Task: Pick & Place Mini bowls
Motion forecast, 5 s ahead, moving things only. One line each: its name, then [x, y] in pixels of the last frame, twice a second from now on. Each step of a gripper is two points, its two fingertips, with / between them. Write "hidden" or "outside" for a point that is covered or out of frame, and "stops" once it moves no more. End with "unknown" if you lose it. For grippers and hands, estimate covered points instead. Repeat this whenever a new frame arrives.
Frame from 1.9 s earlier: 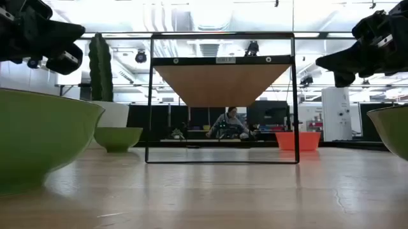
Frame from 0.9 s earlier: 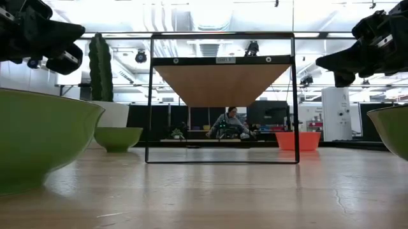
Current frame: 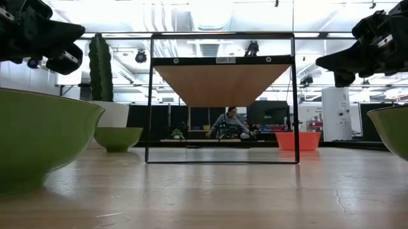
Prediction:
red mini bowl: [298, 141] [298, 141] [298, 141] [298, 141] [298, 141] [298, 141] [298, 141] [298, 141] [298, 141] [302, 130] [304, 108]
robot's left gripper: [80, 33]/[80, 33] [80, 33]/[80, 33] [81, 33]/[81, 33] [88, 23]/[88, 23] [89, 24]/[89, 24] [92, 27]/[92, 27] stops
robot's right gripper: [316, 63]/[316, 63] [316, 62]/[316, 63] [314, 63]/[314, 63] [313, 59]/[313, 59] [310, 57]/[310, 58] [307, 79]/[311, 84] [309, 106]/[306, 104] [308, 128]/[305, 124] [305, 141]/[302, 138] [310, 140]/[310, 140] [308, 108]/[308, 108]

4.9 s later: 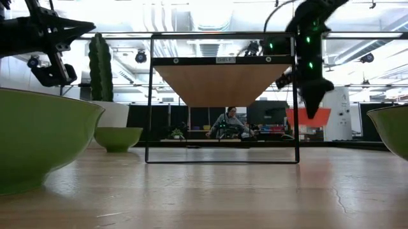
red mini bowl: [308, 117] [283, 76] [248, 57] hidden hidden hidden hidden hidden hidden hidden hidden
robot's right gripper: [309, 117]/[309, 117] [278, 72]/[278, 72] [243, 66]/[242, 66] [218, 79]/[218, 79] [220, 83]/[220, 83] [219, 85]/[219, 85] [219, 85]/[219, 85] [219, 85]/[219, 85] [222, 71]/[223, 72] [236, 46]/[237, 50] [267, 23]/[266, 29]

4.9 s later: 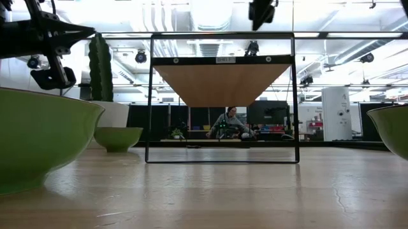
green ceramic bowl: [394, 130] [394, 130] [394, 130] [394, 130] [394, 130] [394, 130] [389, 132] [382, 135] stops
robot's right gripper: [257, 24]/[256, 30] [331, 19]/[327, 26] outside outside outside outside outside outside outside outside [405, 6]/[405, 7]

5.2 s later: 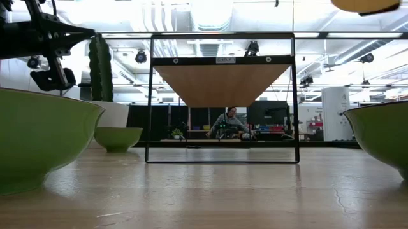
yellow mini bowl: [365, 3] [315, 1] [272, 5] [235, 20] [219, 52] hidden hidden hidden hidden hidden hidden
robot's right gripper: outside outside [275, 1]/[275, 1] [246, 29]/[246, 29] [231, 60]/[231, 60] [229, 68]/[229, 68] [231, 71]/[231, 71] [233, 76]/[233, 76] [230, 75]/[234, 76] [225, 63]/[228, 65] [230, 71]/[230, 71]

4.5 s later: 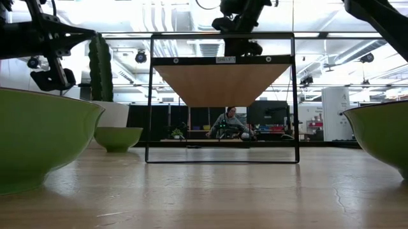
robot's left gripper: [94, 36]/[94, 36] [94, 36]/[94, 36] [94, 36]/[94, 36] [94, 36]/[94, 36] [94, 40]/[93, 32] [86, 15]/[84, 3] [68, 23]/[69, 8] [18, 43]/[13, 26] outside outside outside
robot's right gripper: [225, 63]/[228, 65] [230, 71]/[230, 71] [229, 74]/[229, 74] [217, 56]/[217, 56] [212, 51]/[212, 51] [209, 46]/[209, 46] [213, 26]/[213, 27] [214, 7]/[214, 7] [212, 3]/[212, 3] stops

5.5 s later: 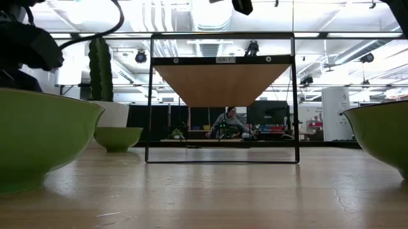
robot's right gripper: [210, 2]/[210, 2] [210, 3]/[210, 3] outside outside outside outside outside outside outside outside outside

